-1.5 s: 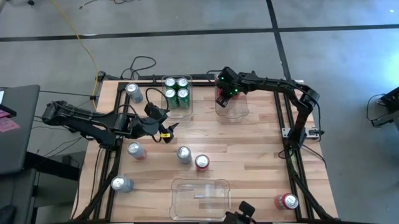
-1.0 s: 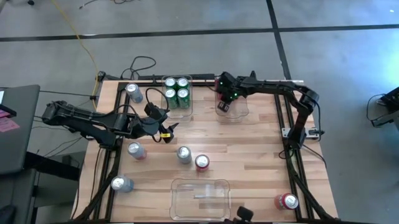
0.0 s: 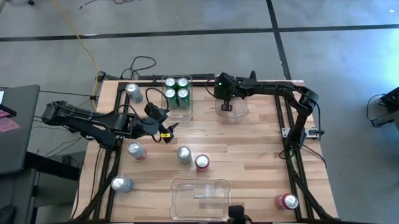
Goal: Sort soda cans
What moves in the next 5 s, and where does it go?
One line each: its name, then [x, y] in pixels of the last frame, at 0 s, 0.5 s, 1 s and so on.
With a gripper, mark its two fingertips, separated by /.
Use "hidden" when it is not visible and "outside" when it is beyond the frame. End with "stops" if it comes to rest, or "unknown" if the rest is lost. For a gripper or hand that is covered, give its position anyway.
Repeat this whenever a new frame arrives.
robot's left gripper: [171, 111]/[179, 123] [170, 111]/[179, 123] [170, 111]/[179, 122] [170, 110]/[179, 122] [170, 110]/[179, 122] [170, 110]/[179, 122] [170, 110]/[179, 122] [170, 111]/[178, 123] [171, 111]/[179, 123] [173, 110]/[181, 122] [178, 108]/[185, 122]
robot's right gripper: [221, 96]/[221, 96] [220, 86]/[220, 86] [223, 75]/[223, 75] [221, 75]/[221, 75] [220, 80]/[220, 80] [222, 86]/[222, 86] [226, 97]/[226, 97] [239, 108]/[239, 108] [258, 132]/[260, 128] [275, 163]/[280, 153] [285, 183]/[292, 173]

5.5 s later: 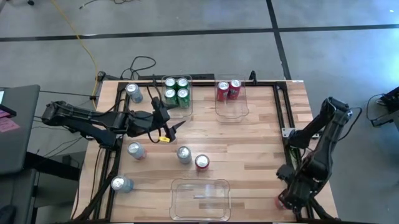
red soda can: [286, 202] [286, 202] [286, 202] hidden hidden hidden hidden hidden [240, 148] hidden hidden
robot's right gripper: [291, 200]/[301, 189] [287, 210]/[299, 197] [287, 211]/[298, 197] [284, 210]/[295, 196] [282, 210]/[292, 196] [274, 193]/[280, 182] [247, 164]/[251, 152] [231, 150]/[238, 136] [231, 146]/[239, 131] [238, 148]/[247, 135] [238, 153]/[247, 139]

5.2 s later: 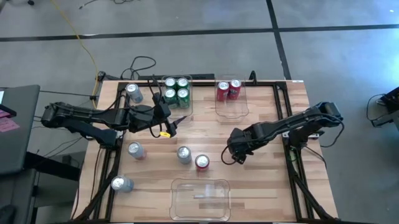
robot's right gripper: [238, 154]/[247, 141] [237, 152]/[242, 143] [234, 140]/[239, 130] [231, 102]/[239, 93] [225, 105]/[232, 97] [220, 104]/[226, 96] [221, 99]/[228, 92] [217, 102]/[226, 92] [219, 98]/[229, 87] [237, 96]/[246, 89] [236, 95]/[240, 92]

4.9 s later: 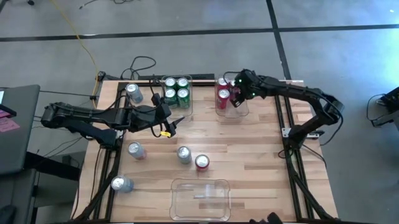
red soda can: [202, 164] [202, 164] [202, 164] [202, 164] [202, 164] [202, 164] [202, 164] [202, 163] [203, 161] [209, 150] [223, 124]
robot's left gripper: [178, 102]/[185, 116] [178, 102]/[185, 116] [178, 102]/[185, 116] [178, 102]/[185, 117] [178, 103]/[184, 117] [179, 109]/[184, 124] stops
robot's right gripper: [236, 98]/[241, 94] [237, 91]/[242, 89] [238, 93]/[243, 90] [235, 103]/[239, 99] [219, 138]/[221, 132] [209, 160]/[209, 147] [204, 169]/[203, 152] [203, 170]/[202, 153] [200, 168]/[199, 155] [206, 160]/[206, 148] [218, 132]/[222, 121]

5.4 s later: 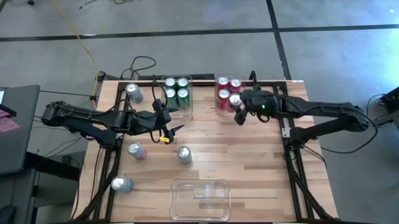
robot's left gripper: [179, 110]/[184, 124] [179, 110]/[184, 124] [179, 110]/[184, 124] [178, 109]/[184, 123] [172, 112]/[178, 125] [167, 109]/[174, 122] stops
robot's right gripper: [229, 105]/[235, 96] [234, 100]/[241, 93] [233, 99]/[240, 93] [229, 99]/[236, 93] [230, 96]/[238, 88] [229, 96]/[239, 87] [233, 98]/[242, 89] [239, 107]/[249, 98] stops

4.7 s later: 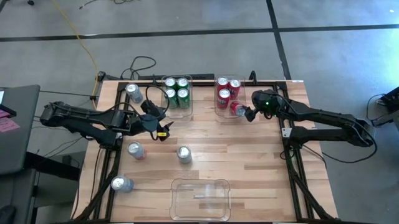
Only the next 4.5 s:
robot's right gripper: [242, 107]/[252, 97] [238, 109]/[247, 100] [237, 112]/[247, 106] [240, 112]/[251, 106] [235, 116]/[248, 110] [231, 114]/[243, 108] [232, 112]/[241, 108] [232, 105]/[240, 101] [235, 105]/[242, 101] [231, 99]/[240, 94]

